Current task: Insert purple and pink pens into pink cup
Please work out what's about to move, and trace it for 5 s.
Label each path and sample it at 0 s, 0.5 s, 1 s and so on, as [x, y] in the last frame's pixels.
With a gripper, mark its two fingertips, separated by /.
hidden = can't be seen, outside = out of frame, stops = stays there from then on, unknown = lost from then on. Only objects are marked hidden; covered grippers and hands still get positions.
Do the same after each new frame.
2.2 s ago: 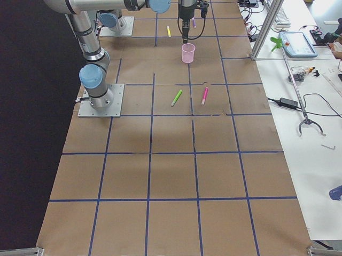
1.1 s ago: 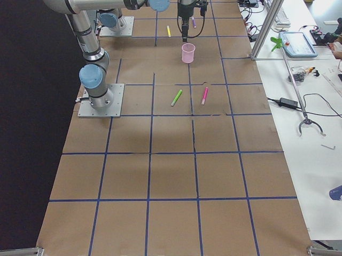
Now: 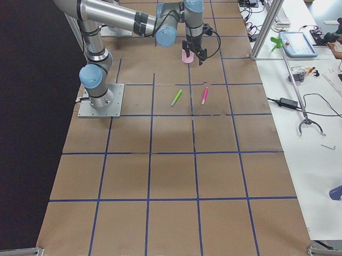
robot's left gripper: outside outside outside outside [194, 5]/[204, 4] [193, 16]/[203, 15] [191, 21]/[201, 20] stops
robot's right gripper: [188, 56]/[199, 64] [196, 75]/[210, 79] [196, 85]/[209, 89] [197, 88]/[210, 91] [198, 89]/[210, 91] [201, 90]/[212, 92] [201, 89]/[211, 90] [202, 89]/[210, 91] [204, 90]/[208, 91] [203, 90]/[207, 91] [206, 89]/[209, 89]

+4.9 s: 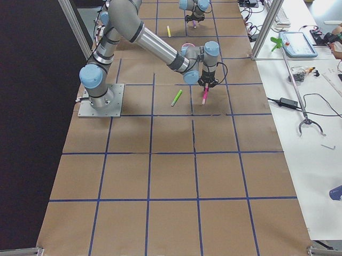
pink pen: [205, 95] [212, 80] [208, 56] [205, 45] [201, 39] [198, 35] [195, 39] [192, 42] [191, 45] [190, 49] [190, 51]
purple pen: [193, 22] [193, 22] hidden hidden hidden hidden hidden [196, 6] hidden hidden hidden
robot's left gripper: [188, 21]/[198, 21] [188, 21]/[198, 21] [189, 22]/[198, 21] [190, 22]/[196, 22] [192, 23]/[194, 23] [193, 21]/[195, 21] [194, 13]/[196, 13] [195, 2]/[197, 2] outside stops
robot's right gripper: [205, 90]/[208, 90] [212, 76]/[215, 76] [210, 48]/[212, 48] [208, 26]/[210, 26] [202, 22]/[204, 22] [198, 26]/[200, 27] [194, 29]/[196, 30] [192, 31]/[195, 31] [191, 33]/[193, 33] [190, 36]/[193, 37] [189, 38]/[197, 39]

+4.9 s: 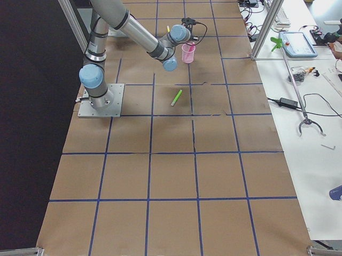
purple pen: hidden hidden hidden hidden hidden [197, 15] [198, 28] [194, 35] [191, 43] [189, 48] [188, 52]
robot's left gripper: outside outside outside outside [193, 6]/[196, 6] [200, 21]/[202, 21] [197, 30]/[199, 30] [193, 37]/[196, 36] [189, 42]/[191, 42] [186, 44]/[189, 44] [183, 41]/[195, 41]
robot's right gripper: [189, 38]/[195, 39] [190, 36]/[201, 39] [186, 32]/[198, 37] [183, 39]/[191, 49] [184, 37]/[185, 48] [184, 30]/[184, 41] [184, 33]/[184, 44] [183, 34]/[183, 45] stops

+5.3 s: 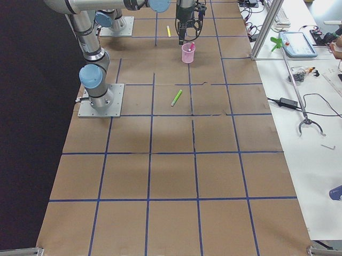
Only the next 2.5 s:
robot's left gripper: [185, 35]/[198, 33] [185, 21]/[197, 19] [187, 7]/[197, 8] [185, 1]/[189, 7] outside outside

